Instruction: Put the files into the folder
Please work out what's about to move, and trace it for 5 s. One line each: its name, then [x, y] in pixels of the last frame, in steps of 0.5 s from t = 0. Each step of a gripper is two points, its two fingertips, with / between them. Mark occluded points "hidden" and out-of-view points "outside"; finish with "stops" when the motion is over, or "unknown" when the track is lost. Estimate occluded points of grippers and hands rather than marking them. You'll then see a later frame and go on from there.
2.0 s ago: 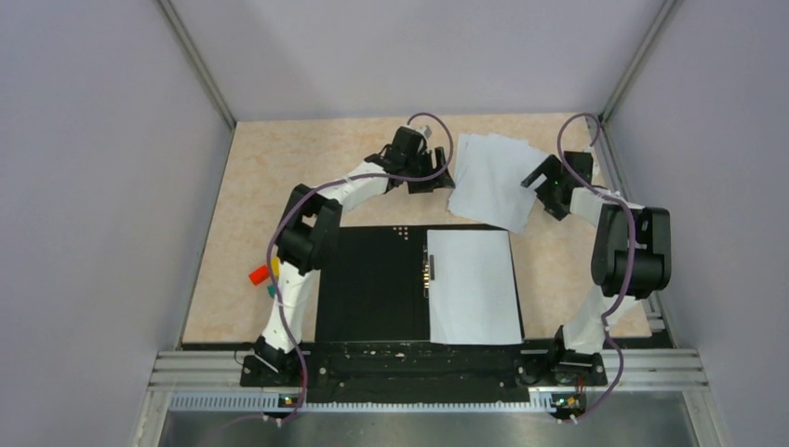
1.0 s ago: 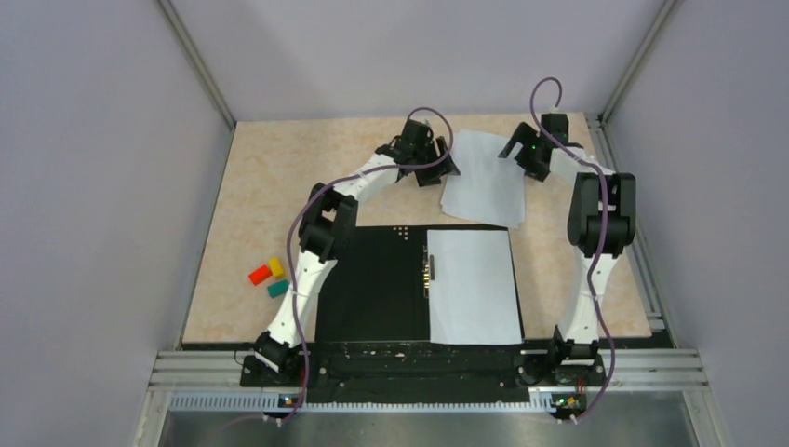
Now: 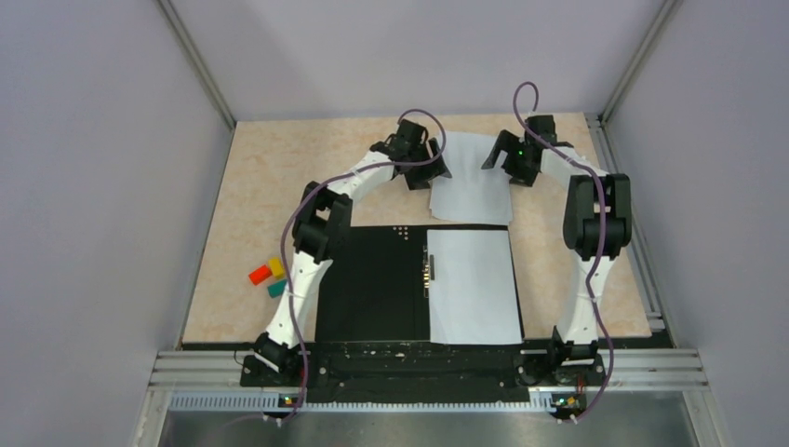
stack of white paper sheets: [472, 178] [469, 177] [465, 136] [462, 95] [472, 107] [468, 120] [465, 122] [461, 124] [449, 118] [444, 123] [443, 137]
robot's left gripper: [429, 187]/[450, 177] [437, 187]/[446, 181] [434, 178]/[434, 178] [432, 110]/[432, 110] [425, 130]/[425, 130] [412, 148]/[418, 150] [400, 127]/[419, 141] [402, 105]/[416, 128] [413, 110]/[414, 111] [418, 123]/[418, 123] [420, 133]/[421, 134]
robot's right gripper: [481, 169]/[506, 183] [474, 170]/[499, 183] [471, 171]/[495, 185] [480, 125]/[499, 138] [493, 113]/[503, 112] [492, 117]/[492, 117] [494, 111]/[494, 111] [488, 116]/[488, 116] [469, 108]/[469, 108] [451, 114]/[452, 113] [447, 130]/[458, 126]

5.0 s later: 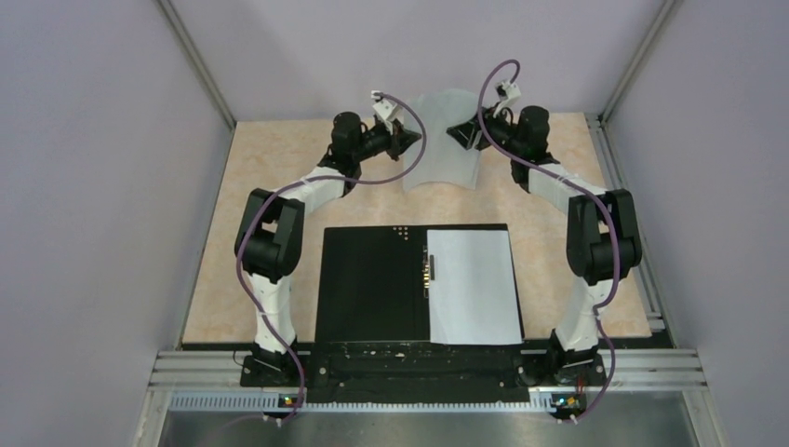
robot's left gripper: [420, 134]/[421, 134] [415, 136]/[425, 146] [421, 143]/[431, 153] [427, 139]/[437, 149] [426, 145]/[437, 157] [421, 145]/[436, 161] [420, 138]/[438, 156] [423, 131]/[440, 149] [432, 130]/[449, 148] [431, 130]/[449, 148] [394, 110]/[418, 137]
robot's right gripper: [447, 130]/[458, 126] [447, 141]/[460, 136] [448, 142]/[462, 137] [447, 143]/[461, 138] [455, 158]/[470, 154] [454, 161]/[469, 156] [448, 158]/[462, 152] [446, 156]/[460, 151] [444, 158]/[459, 152] [452, 156]/[452, 156] [446, 143]/[446, 143]

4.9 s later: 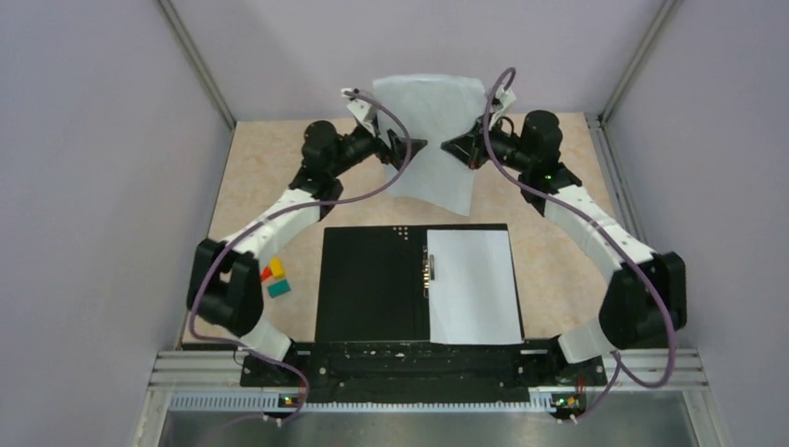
stack of white paper sheets: [430, 141] [463, 182] [484, 259] [485, 268] [485, 277] [480, 281] [472, 277] [472, 280] [473, 283] stops
robot's left gripper: [403, 116]/[426, 139] [386, 165]/[410, 180] [350, 262]/[381, 252] [341, 269]/[371, 255] [340, 268]/[371, 255] [343, 268]/[373, 255] [343, 269]/[374, 256] [345, 270]/[376, 257] [347, 268]/[378, 256] [354, 261]/[386, 251] [377, 273]/[409, 268]
robot's right gripper: [442, 144]/[442, 144] [476, 185]/[476, 185] [496, 249]/[496, 249] [495, 252]/[495, 252] [498, 269]/[498, 269] [491, 264]/[492, 264] [484, 271]/[484, 271] [480, 271]/[480, 271] [477, 269]/[494, 272] [489, 258]/[519, 262] [488, 249]/[520, 256]

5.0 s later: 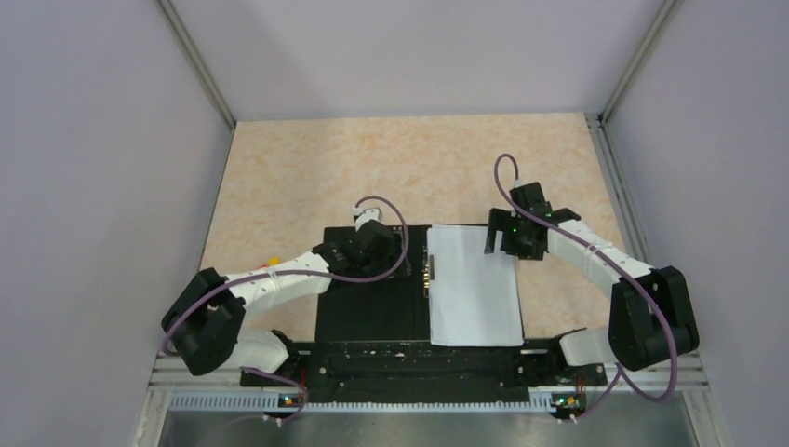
stack of white paper sheets: [476, 285] [476, 285] [476, 285] [476, 285] [476, 285] [476, 285] [473, 285] [455, 275] stops
open black folder: [419, 284] [419, 284] [420, 282] [420, 282] [420, 282] [420, 282] [416, 281] [403, 275] stops
robot's left gripper: [376, 272]/[408, 267] [385, 269]/[417, 265] [388, 264]/[420, 259] [388, 264]/[420, 258] [386, 264]/[418, 258] [381, 262]/[412, 256] [369, 277]/[401, 270] [358, 271]/[389, 262] [360, 275]/[390, 265] stops
robot's right gripper: [487, 250]/[519, 256] [491, 233]/[520, 243] [488, 231]/[515, 242] [484, 231]/[512, 242] [485, 234]/[515, 244] [494, 259]/[527, 272] [485, 278]/[516, 294] [472, 261]/[502, 277] [473, 309]/[480, 310] [468, 342]/[469, 342] [460, 334]/[461, 334]

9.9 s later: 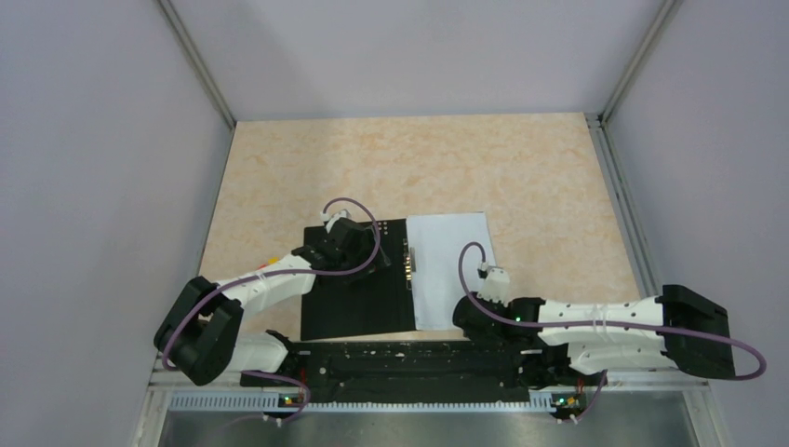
robot's left gripper: [359, 275]/[387, 261] [371, 235]/[401, 224] [426, 195]/[440, 191] [437, 206]/[445, 204] [439, 213]/[445, 211] [440, 214]/[445, 213] [435, 209]/[447, 207] [418, 183]/[433, 179] [366, 244]/[379, 240] [354, 276]/[367, 271] [355, 277]/[367, 272]
robot's right gripper: [464, 324]/[467, 324] [462, 322]/[470, 323] [467, 332]/[471, 333] [457, 329]/[460, 330] [455, 328]/[458, 328] [455, 326]/[458, 326] [453, 326]/[459, 326] [443, 325]/[457, 323] [482, 262]/[513, 273] [477, 273]/[508, 282] [473, 275]/[503, 283]

